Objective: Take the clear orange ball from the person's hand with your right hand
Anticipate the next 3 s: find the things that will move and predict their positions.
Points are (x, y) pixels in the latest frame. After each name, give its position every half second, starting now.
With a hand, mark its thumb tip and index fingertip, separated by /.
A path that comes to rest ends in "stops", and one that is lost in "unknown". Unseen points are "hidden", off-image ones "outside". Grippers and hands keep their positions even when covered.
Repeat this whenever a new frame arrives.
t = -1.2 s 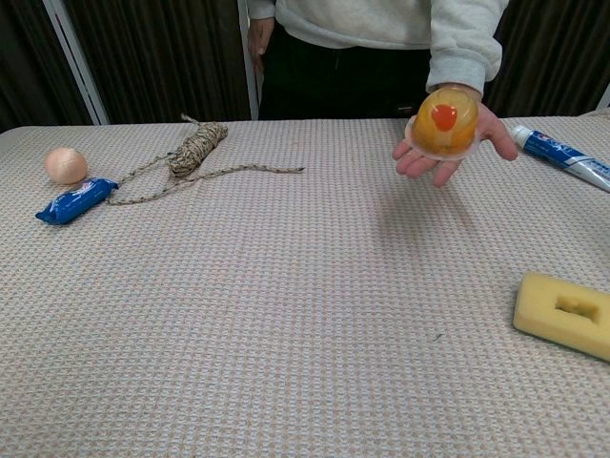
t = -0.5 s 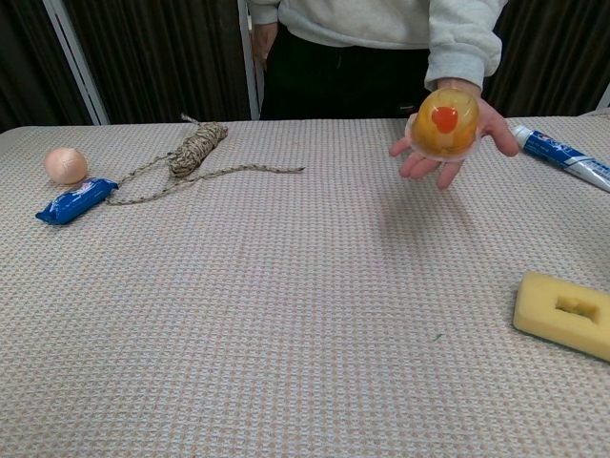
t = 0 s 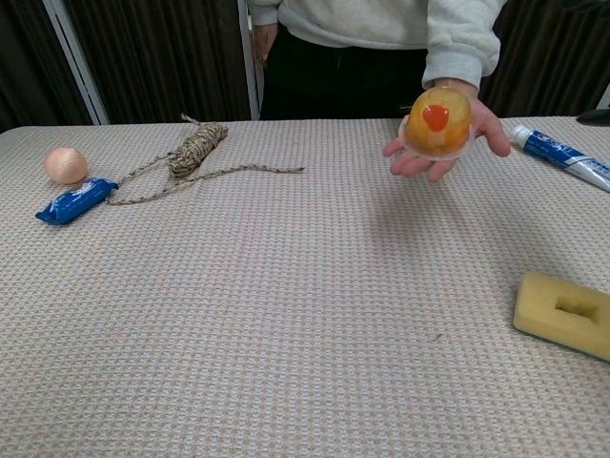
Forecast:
clear orange jelly ball: (437, 123) (429, 124) (425, 125) (426, 120) (443, 102) (511, 125) (608, 180)
human hand on the right: (504, 155)/(432, 181) (494, 158)/(422, 181) (489, 160)/(417, 183) (491, 162)/(415, 181) (489, 167)/(409, 182) (486, 167)/(404, 182) (485, 165)/(401, 178)
five-fingered robot hand: (578, 118)/(562, 8) (439, 139)/(417, 64) (412, 144)/(397, 92) (405, 128)/(400, 94) (417, 102)/(415, 75) outside outside

